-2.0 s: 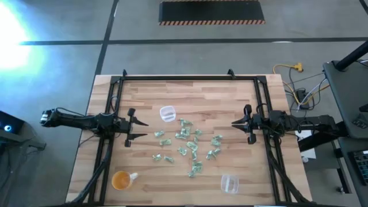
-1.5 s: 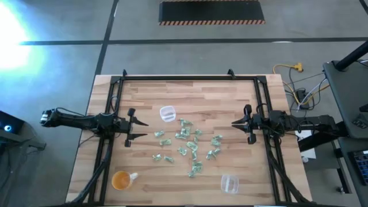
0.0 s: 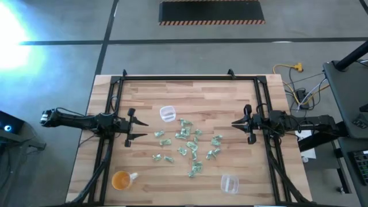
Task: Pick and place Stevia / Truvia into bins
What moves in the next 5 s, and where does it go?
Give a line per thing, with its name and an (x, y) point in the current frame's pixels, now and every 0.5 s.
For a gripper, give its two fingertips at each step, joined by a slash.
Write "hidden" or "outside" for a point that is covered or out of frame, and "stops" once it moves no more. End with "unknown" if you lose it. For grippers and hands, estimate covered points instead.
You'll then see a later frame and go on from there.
robot's left gripper: (149, 127)/(148, 134) (149, 127)/(148, 134) (148, 125)/(147, 132) (146, 120)/(145, 128) (146, 122)/(145, 130) (140, 119)/(138, 127) (146, 122)/(144, 130) (155, 120)/(154, 128) (160, 131)/(160, 138) (161, 142)/(161, 149) (161, 151)/(161, 158)
robot's right gripper: (231, 125)/(231, 124) (231, 125)/(231, 124) (232, 124)/(232, 123) (233, 123)/(233, 122) (236, 120)/(236, 119) (236, 117)/(236, 115) (234, 117)/(234, 116) (236, 116)/(236, 114) (236, 116)/(236, 115) (233, 121)/(233, 119) (233, 123)/(232, 119)

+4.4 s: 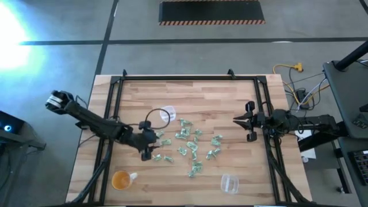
robot's left gripper: (159, 139)/(160, 147) (162, 149)/(162, 157) (157, 153)/(158, 160) (156, 154)/(156, 162) (156, 156)/(156, 160) (157, 157)/(157, 157) (163, 147)/(163, 147) (165, 123)/(165, 123) (165, 114)/(165, 114) (166, 112)/(166, 113) (167, 112)/(168, 115)
robot's right gripper: (233, 121)/(233, 119) (233, 122)/(232, 119) (233, 125)/(232, 120) (233, 124)/(232, 121) (233, 125)/(232, 121) (233, 124)/(232, 121) (232, 124)/(232, 121) (232, 125)/(232, 121) (232, 124)/(232, 122) (232, 124)/(232, 122) (231, 131)/(230, 129)

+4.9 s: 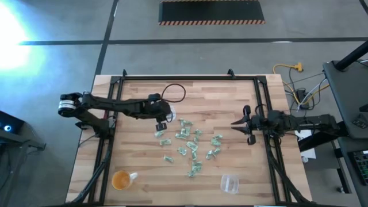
green sweetener packet: (217, 137) (217, 137) (217, 137) (217, 137) (217, 137) (219, 139) (223, 149) (227, 159) (228, 171) (228, 182) (227, 186)
robot's left gripper: (166, 110)/(167, 114) (170, 118)/(170, 122) (169, 120)/(170, 124) stops
robot's right gripper: (231, 128)/(231, 125) (227, 132)/(226, 129) (221, 133)/(221, 132) (217, 136)/(218, 132) (218, 138)/(218, 134) (219, 136)/(219, 136) (219, 135)/(219, 135) (228, 155)/(228, 155) (229, 172)/(229, 172) (228, 183)/(228, 183) (227, 186)/(227, 186)

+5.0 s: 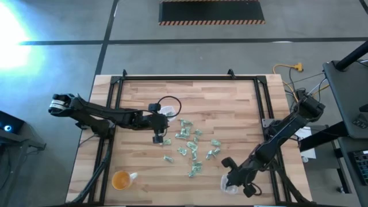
robot's left gripper: (169, 121)/(169, 125) (169, 121)/(169, 125) (169, 124)/(169, 128) (165, 133)/(165, 136) (166, 140)/(166, 143) (167, 139)/(166, 143) (166, 141)/(166, 141) (169, 139)/(169, 139) (171, 123)/(171, 123) (168, 111)/(168, 111) (167, 112)/(167, 112)
robot's right gripper: (227, 186)/(227, 186) (227, 185)/(226, 184) (229, 187)/(226, 184) (225, 175)/(224, 171) (225, 170)/(224, 168) stops

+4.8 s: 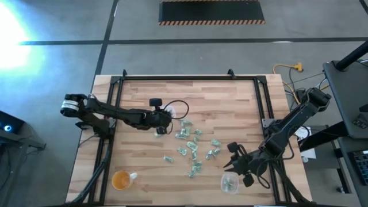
green sweetener packet: (216, 143) (216, 143) (216, 143) (216, 143) (216, 143) (216, 143) (216, 143) (216, 143) (218, 147) (220, 152) (223, 157)
robot's right gripper: (225, 170)/(224, 168) (225, 170)/(224, 168) (220, 154)/(219, 152) (217, 143)/(217, 141) (217, 143)/(217, 138) (216, 143)/(216, 138) (215, 145)/(215, 139) (215, 143)/(215, 139) (215, 141)/(215, 141) (216, 141)/(216, 141) (224, 158)/(224, 158)

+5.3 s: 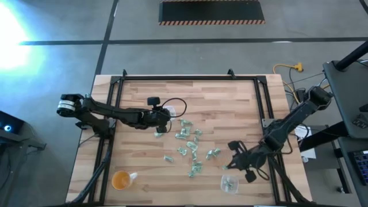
green sweetener packet: (226, 167) (229, 181) (229, 185) stops
robot's left gripper: (167, 109)/(167, 112) (167, 109)/(167, 112) (167, 109)/(167, 112) (167, 110)/(167, 112) (167, 117)/(168, 120) (164, 129)/(164, 132) (157, 133)/(158, 136) stops
robot's right gripper: (227, 168)/(227, 168) (230, 182)/(230, 182) (231, 185)/(231, 185) (231, 186)/(230, 184) (232, 182)/(230, 180) (228, 171)/(227, 168) stops

